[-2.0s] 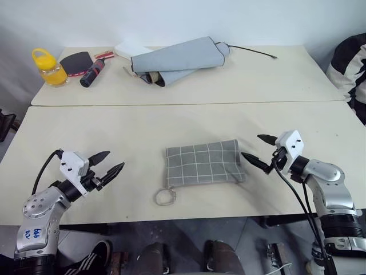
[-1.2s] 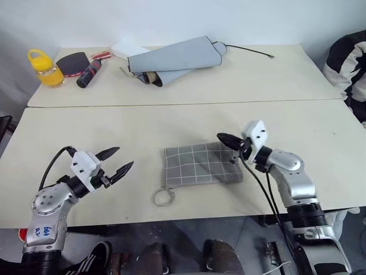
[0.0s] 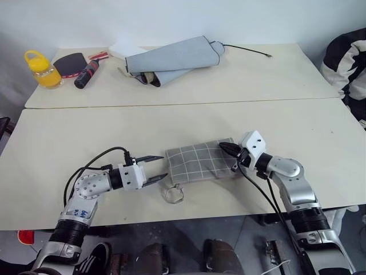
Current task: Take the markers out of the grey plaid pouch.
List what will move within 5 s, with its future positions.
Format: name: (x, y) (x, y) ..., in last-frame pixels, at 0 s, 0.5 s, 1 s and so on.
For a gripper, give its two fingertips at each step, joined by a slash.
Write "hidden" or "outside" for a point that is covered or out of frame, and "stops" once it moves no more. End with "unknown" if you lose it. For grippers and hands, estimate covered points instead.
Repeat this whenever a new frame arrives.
grey plaid pouch: (203, 160) (203, 160) (202, 160) (201, 154) (200, 144) (201, 143) (202, 152) (198, 152) (197, 151) (197, 147) (198, 144)
left gripper: (164, 157)/(168, 174) (171, 160)/(172, 177) (176, 160)/(175, 170) (175, 157)/(174, 161) (176, 151)/(175, 154) (177, 151)/(176, 154) (176, 161)/(174, 164) (170, 159)/(169, 163) (170, 158)/(169, 162) (172, 153)/(171, 157) (175, 149)/(174, 153)
right gripper: (219, 144)/(220, 147) (219, 144)/(220, 147) (220, 144)/(221, 147) (212, 151)/(211, 158) (197, 169)/(190, 181) (182, 169)/(177, 176) (212, 167)/(210, 171) (242, 164)/(240, 167) (244, 155)/(242, 160) (225, 139)/(220, 149) (204, 152)/(200, 156)

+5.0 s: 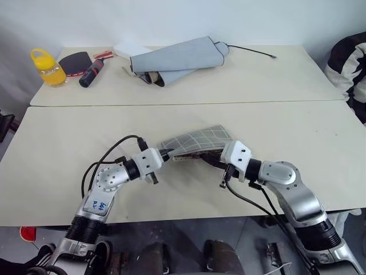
grey plaid pouch: (198, 144) (200, 145) (200, 145) (221, 141) (231, 148) (231, 150) (225, 148) (223, 144) (206, 139) (200, 135) (204, 132)
green highlighter marker: hidden hidden hidden hidden hidden hidden hidden (217, 142) (243, 104) (251, 123) (252, 131)
left gripper: (174, 149)/(174, 153) (176, 149)/(175, 152) (177, 149)/(176, 153) (193, 149)/(194, 152) (202, 153)/(203, 156) (203, 153)/(204, 156) (196, 146)/(197, 149) (191, 143)/(192, 146) (174, 143)/(175, 146) (170, 142)/(171, 144) (174, 140)/(175, 142)
right gripper: (204, 152)/(200, 156) (207, 148)/(203, 155) (207, 146)/(204, 154) (209, 141)/(205, 148) (215, 146)/(213, 153) (214, 148)/(215, 155) (219, 142)/(219, 146) (223, 140)/(223, 146) (250, 104)/(246, 111) (258, 117)/(253, 131) (236, 88)/(226, 105)

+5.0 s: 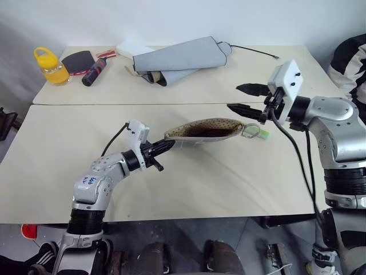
grey plaid pouch: (204, 132) (206, 134) (218, 154) (220, 155) (221, 154) (221, 155) (220, 154) (221, 155) (221, 155) (221, 155) (220, 150)
black and red marker: (206, 135) hidden hidden hidden hidden hidden hidden hidden hidden hidden (212, 149)
left gripper: (174, 140)/(175, 142) (180, 140)/(180, 143) (195, 163)/(196, 166) (194, 161)/(195, 163) (194, 159)/(196, 162) (196, 160)/(197, 162) (195, 159)/(196, 162) (196, 159)/(196, 162) (196, 159)/(197, 162) (195, 159)/(196, 161) (193, 155)/(194, 157)
right gripper: (236, 88)/(226, 105) (203, 128)/(201, 136) (215, 146)/(218, 154) (209, 150)/(214, 159) (207, 153)/(213, 162) (206, 155)/(212, 164) (205, 154)/(210, 163) (208, 153)/(212, 162) (206, 156)/(209, 162) (208, 157)/(209, 160) (213, 148)/(213, 152)

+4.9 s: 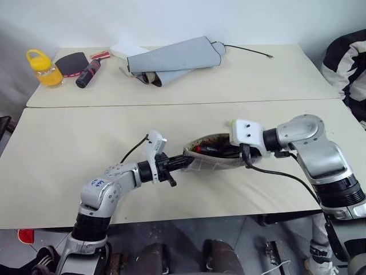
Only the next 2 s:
grey plaid pouch: (221, 152) (216, 142) (157, 113) (164, 119) (168, 122)
black and red marker: (216, 152) (193, 136) (229, 129) (232, 139) (233, 143)
left gripper: (194, 156)/(194, 159) (192, 147)/(192, 150) (132, 124)/(134, 127) (136, 130)/(144, 138) (134, 136)/(145, 144)
right gripper: (217, 151)/(218, 155) (194, 137)/(193, 142) (228, 125)/(226, 132) (230, 127)/(227, 142) (233, 127)/(228, 145)

